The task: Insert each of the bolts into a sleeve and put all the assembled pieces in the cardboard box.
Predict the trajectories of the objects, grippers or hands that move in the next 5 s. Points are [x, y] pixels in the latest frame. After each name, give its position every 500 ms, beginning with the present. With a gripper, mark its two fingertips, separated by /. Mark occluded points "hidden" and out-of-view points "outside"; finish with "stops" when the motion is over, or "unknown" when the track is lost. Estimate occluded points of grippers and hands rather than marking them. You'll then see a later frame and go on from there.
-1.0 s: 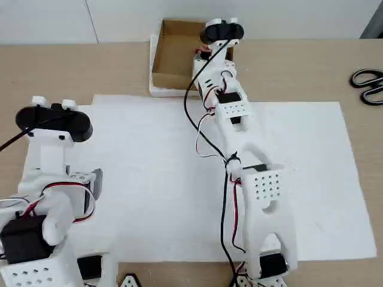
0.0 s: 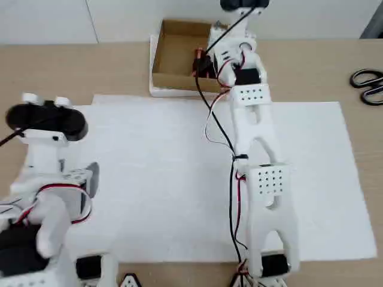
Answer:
left gripper: [62, 161]/[96, 162] [50, 151]/[87, 151] [34, 145]/[74, 142] [40, 161]/[79, 157] [47, 176]/[85, 172] [58, 186]/[93, 182] [73, 187]/[104, 185] [89, 189]/[116, 188] [92, 190]/[118, 189] stops
right gripper: [217, 23]/[234, 25] [234, 6]/[258, 8] [291, 0]/[324, 1] [286, 52]/[316, 53] [282, 104]/[309, 106] [275, 142]/[301, 143] [266, 156]/[291, 157] [257, 170]/[281, 172] stops

